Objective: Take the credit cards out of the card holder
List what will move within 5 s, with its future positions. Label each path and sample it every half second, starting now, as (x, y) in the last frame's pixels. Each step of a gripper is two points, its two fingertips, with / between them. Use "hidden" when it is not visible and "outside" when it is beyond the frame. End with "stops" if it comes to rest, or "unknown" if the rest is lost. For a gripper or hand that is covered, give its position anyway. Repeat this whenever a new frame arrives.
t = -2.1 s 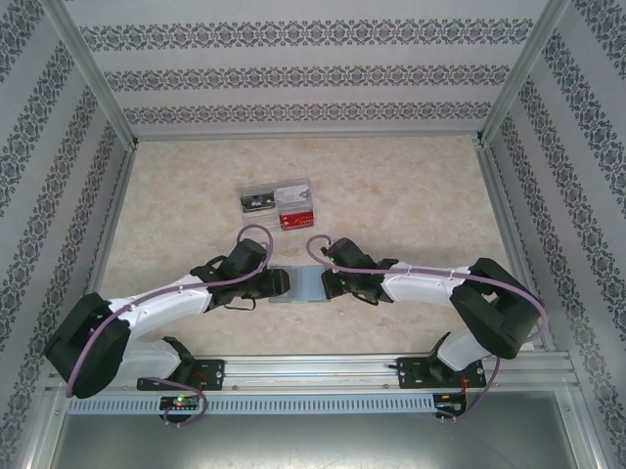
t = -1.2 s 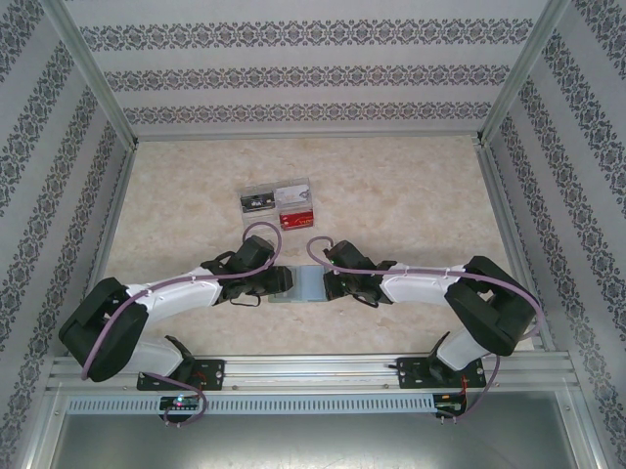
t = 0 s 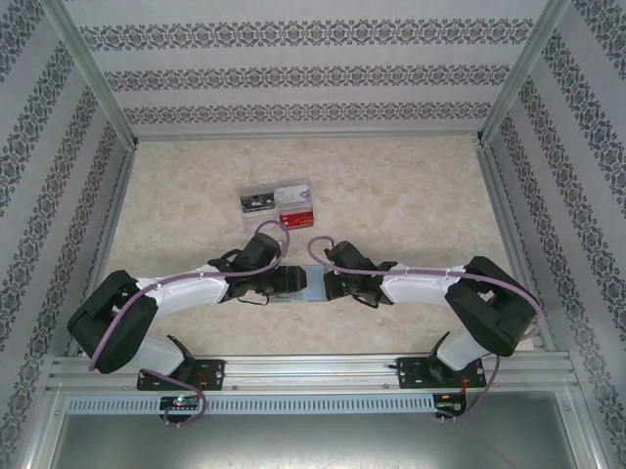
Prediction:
robot's left gripper: (291, 286)/(309, 283) (317, 284)/(331, 283) (300, 272)/(309, 271) (284, 283)/(290, 282) (281, 281)/(288, 280) (280, 284)/(286, 282) (284, 283)/(290, 282) stops
robot's right gripper: (328, 279)/(329, 279) (341, 272)/(342, 272) (328, 274)/(332, 274) (309, 278)/(313, 277) (304, 279)/(308, 278) (303, 280)/(307, 279) (299, 280)/(304, 280) stops

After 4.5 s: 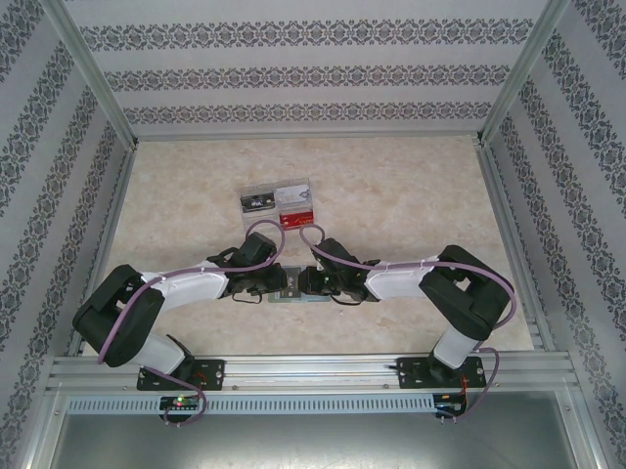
black VIP credit card: (291, 282) (291, 282) (291, 282) (291, 282) (291, 282) (292, 282) (293, 282) (295, 281) (295, 281) (310, 280) (319, 271)
robot's right gripper: (299, 281)/(302, 281) (301, 281)/(301, 281) (306, 281)/(308, 281) (300, 279)/(305, 280) (300, 279)/(300, 279) (305, 279)/(305, 279) (298, 277)/(304, 278) (302, 277)/(305, 278) (304, 277)/(304, 277) (318, 276)/(319, 276) (327, 265)/(328, 265)

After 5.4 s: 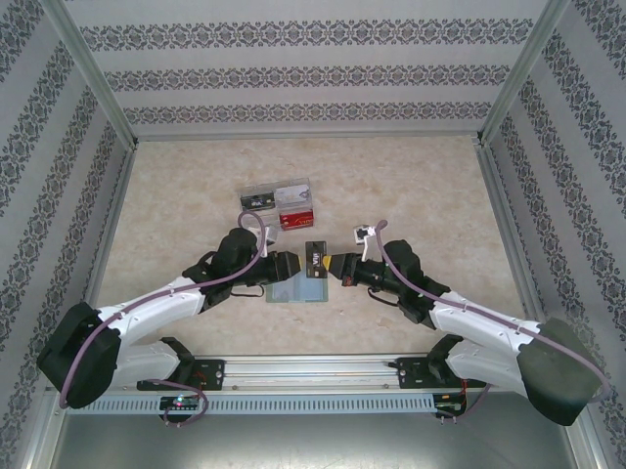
black VIP credit card: (316, 259) (311, 256) (306, 253) (302, 251) hidden hidden hidden hidden hidden hidden hidden
robot's left gripper: (298, 266)/(305, 264) (307, 260)/(311, 259) (306, 259)/(306, 258) (292, 248)/(293, 248) (272, 232)/(272, 232) (265, 226)/(265, 226) (262, 210)/(262, 210) (263, 201)/(263, 202) stops
robot's right gripper: (325, 256)/(325, 256) (321, 255)/(321, 255) (319, 254)/(322, 254) (323, 258)/(339, 256) (334, 262)/(353, 255) (341, 267)/(361, 258) stops

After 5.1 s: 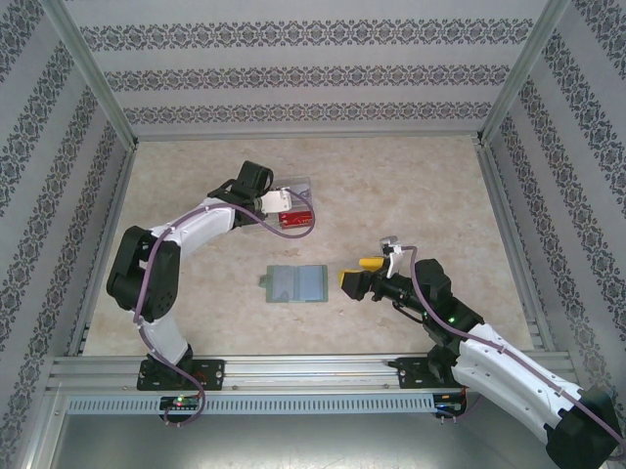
robot's left gripper: (261, 197)/(262, 204) (257, 187)/(259, 197) (246, 159)/(264, 189) (221, 171)/(258, 184) (238, 250)/(261, 243) (273, 275)/(291, 272) (279, 286)/(296, 283) (275, 286)/(294, 283) (284, 286)/(302, 283) (286, 288)/(315, 284) (288, 277)/(318, 275)
robot's right gripper: (340, 269)/(360, 259) (340, 269)/(360, 260) (339, 270)/(359, 261) (327, 282)/(350, 271) (323, 274)/(325, 273) (325, 282)/(325, 282) (324, 284)/(325, 284) (324, 284)/(325, 284) (324, 284)/(325, 284) (324, 284)/(324, 284) (321, 273)/(330, 271)

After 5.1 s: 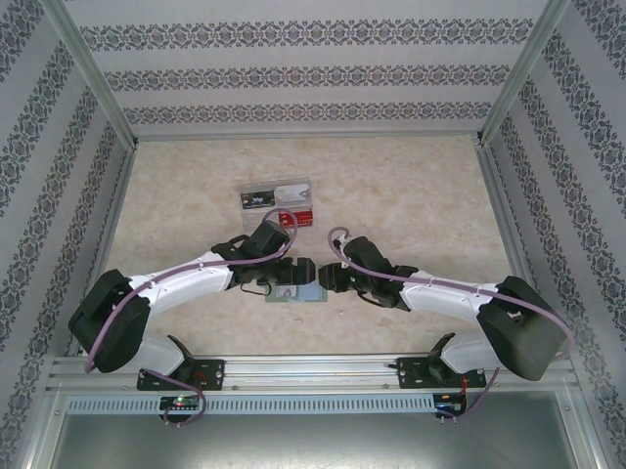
robot's left gripper: (287, 277)/(315, 275) (278, 282)/(288, 281) (279, 286)/(286, 285) (281, 286)/(287, 285) (280, 287)/(286, 286) (280, 284)/(286, 283) (280, 286)/(284, 285) (281, 286)/(285, 285) (282, 286)/(286, 285) (283, 286)/(287, 285) (275, 285)/(283, 284)
robot's right gripper: (320, 272)/(330, 270) (306, 272)/(311, 272) (295, 275)/(301, 276) (294, 278)/(300, 280) (286, 279)/(292, 280) (291, 282)/(296, 283) (292, 283)/(296, 284) (291, 283)/(295, 284) (295, 278)/(301, 279) stops

